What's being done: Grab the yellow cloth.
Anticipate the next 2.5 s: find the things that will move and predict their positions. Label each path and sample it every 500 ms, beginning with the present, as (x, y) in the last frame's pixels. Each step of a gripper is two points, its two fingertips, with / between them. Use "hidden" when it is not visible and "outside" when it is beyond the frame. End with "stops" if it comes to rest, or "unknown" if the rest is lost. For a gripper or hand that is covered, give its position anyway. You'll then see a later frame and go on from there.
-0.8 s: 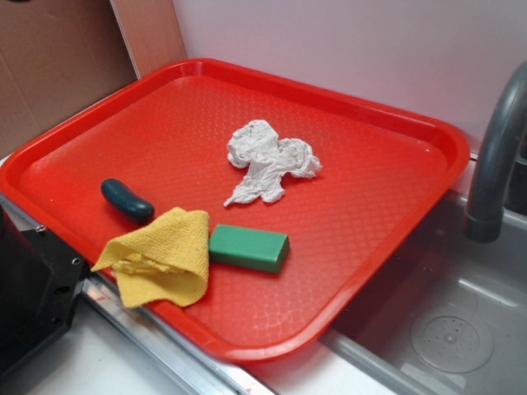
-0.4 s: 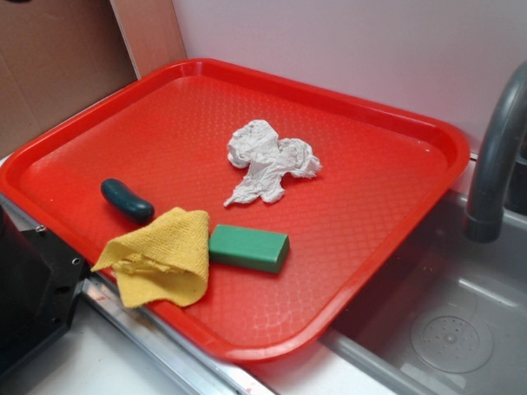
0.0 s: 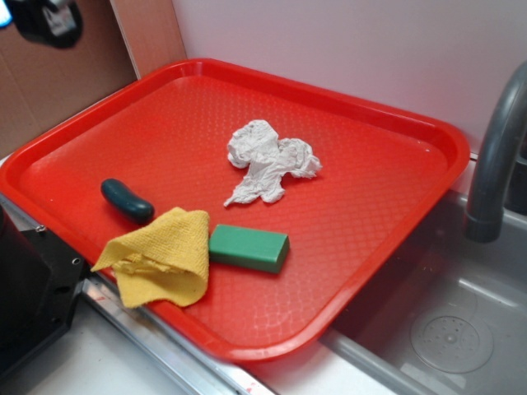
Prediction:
yellow cloth: (160, 259) (160, 259) (160, 259) (164, 262) (171, 256) (182, 215)
robot's right gripper: (19, 32)/(74, 44) (92, 126)/(149, 140) (117, 213)/(169, 232) (151, 262)/(203, 287) (168, 260)/(210, 280) (184, 231)/(211, 244)

